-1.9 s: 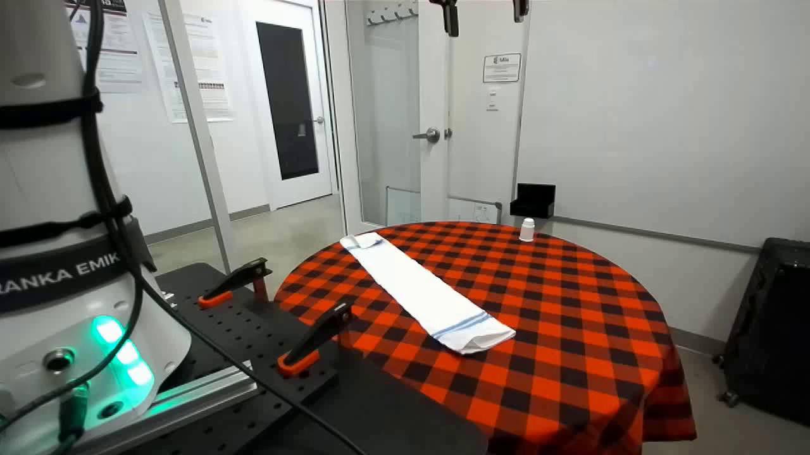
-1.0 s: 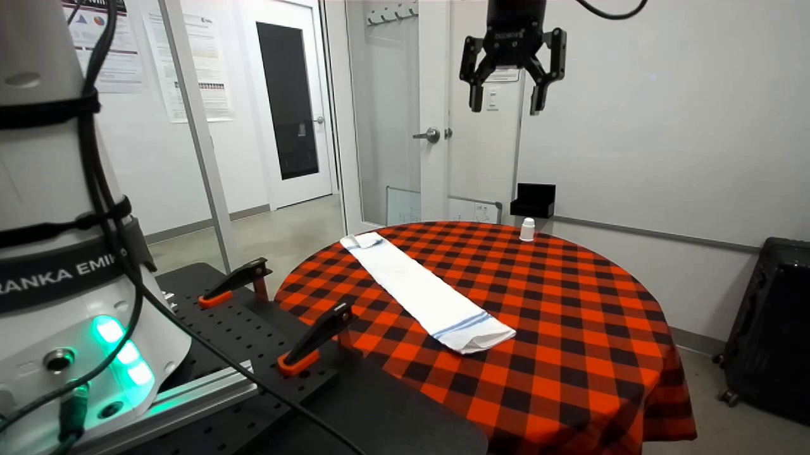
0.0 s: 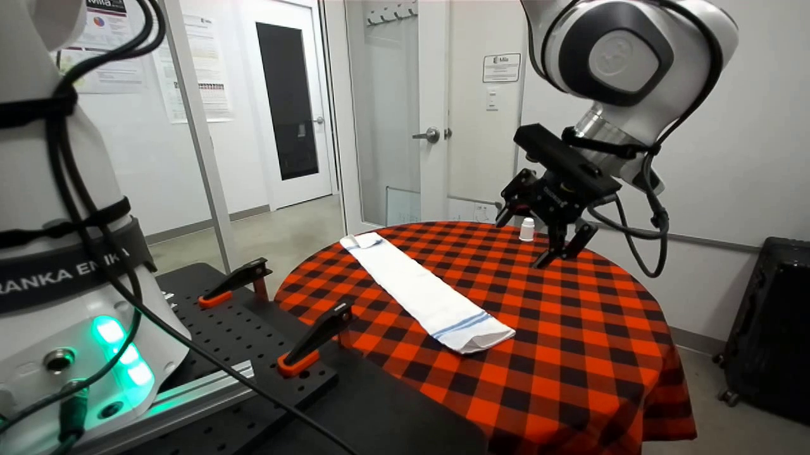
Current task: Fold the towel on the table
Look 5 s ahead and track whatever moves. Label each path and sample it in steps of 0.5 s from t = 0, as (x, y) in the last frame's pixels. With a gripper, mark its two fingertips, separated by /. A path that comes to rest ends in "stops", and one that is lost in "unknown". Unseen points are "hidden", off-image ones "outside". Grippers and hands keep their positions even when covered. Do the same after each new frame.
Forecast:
white towel with blue stripes: (424, 293) (424, 293) (424, 293) (424, 293) (424, 293) (424, 293) (424, 293) (425, 292) (427, 291) (433, 291) (478, 301)
gripper: (535, 267)/(499, 230) (537, 310)/(503, 274) (523, 326)/(492, 291) (512, 346)/(484, 309) (498, 347)/(475, 308) (492, 350)/(470, 311) (491, 351)/(471, 317) (485, 345)/(474, 326) (492, 334)/(487, 326) (513, 317)/(513, 316) (580, 305)/(578, 304)

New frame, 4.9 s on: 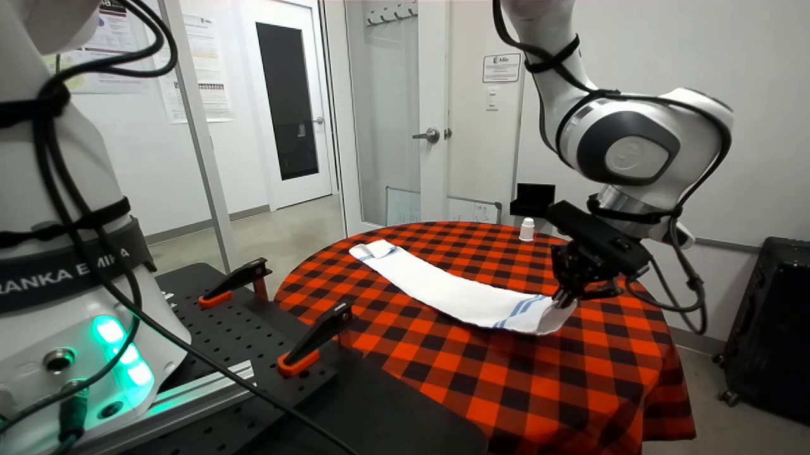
white towel with blue stripes: (458, 296) (532, 314) (597, 309) (581, 302) (554, 294) (527, 285) (500, 278) (483, 280) (474, 283) (476, 286) (481, 287)
gripper: (557, 308)/(556, 307) (671, 280)/(669, 280) (781, 173)/(778, 173) (654, 146)/(652, 146) (567, 154)/(565, 154) (527, 146)/(525, 146) (481, 155)/(480, 155) (453, 162)/(452, 162) (435, 171)/(434, 170) (434, 183)/(433, 182) (471, 195)/(470, 195)

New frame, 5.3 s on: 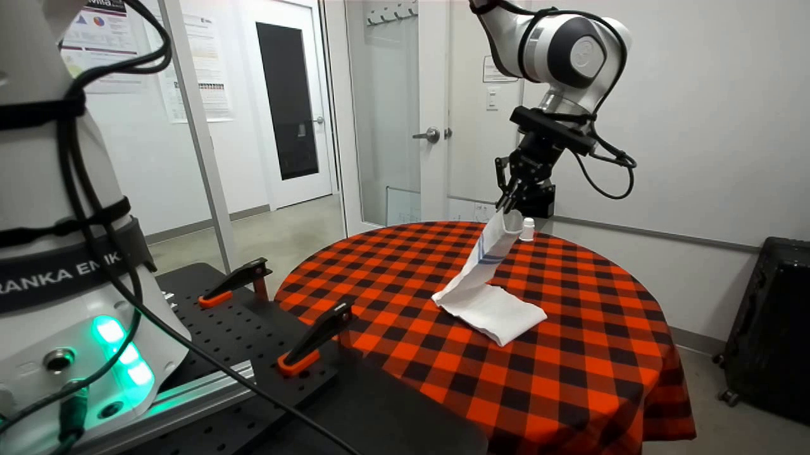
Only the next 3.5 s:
white towel with blue stripes: (485, 288) (489, 294) (493, 300) (496, 306) (497, 310) stops
gripper: (501, 216)/(500, 216) (505, 246)/(504, 245) (508, 269)/(507, 268) (530, 282)/(518, 276) (564, 269)/(526, 255) (583, 218)/(535, 199) (562, 176)/(513, 154) (595, 145)/(537, 126)

